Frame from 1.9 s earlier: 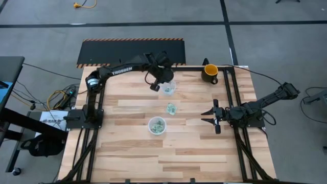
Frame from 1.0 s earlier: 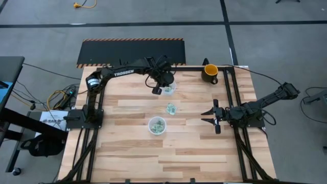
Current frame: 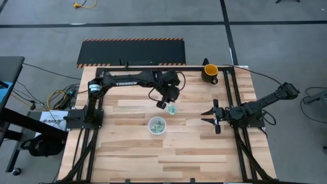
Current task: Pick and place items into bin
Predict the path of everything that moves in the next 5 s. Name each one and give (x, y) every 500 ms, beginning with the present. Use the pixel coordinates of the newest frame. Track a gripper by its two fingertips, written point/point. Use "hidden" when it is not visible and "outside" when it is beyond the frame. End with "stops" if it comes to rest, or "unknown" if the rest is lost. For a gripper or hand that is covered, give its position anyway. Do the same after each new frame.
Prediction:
robot's left gripper: (176, 98)/(174, 101) (178, 102)/(177, 105) (176, 107)/(174, 109) (175, 110)/(173, 112) stops

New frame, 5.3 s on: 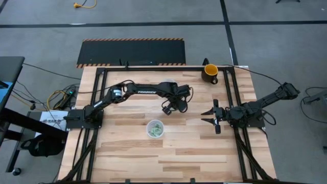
robot's left gripper: (179, 108)/(179, 108) (175, 94)/(175, 94) (165, 87)/(165, 87) (168, 86)/(167, 86) (168, 89)/(167, 92) (165, 97)/(162, 101) (171, 101)/(168, 105) (173, 107)/(170, 110) stops

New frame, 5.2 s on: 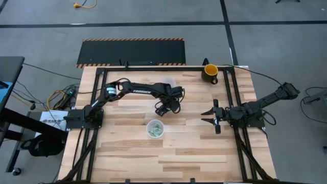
robot's left gripper: (172, 106)/(168, 111) (172, 107)/(168, 110) (172, 109)/(172, 109) (176, 95)/(176, 95) (165, 85)/(165, 85) (167, 83)/(167, 84) (168, 79)/(167, 84) (144, 79)/(139, 84) (136, 92)/(134, 97) (125, 88)/(126, 93) (124, 89)/(126, 93)

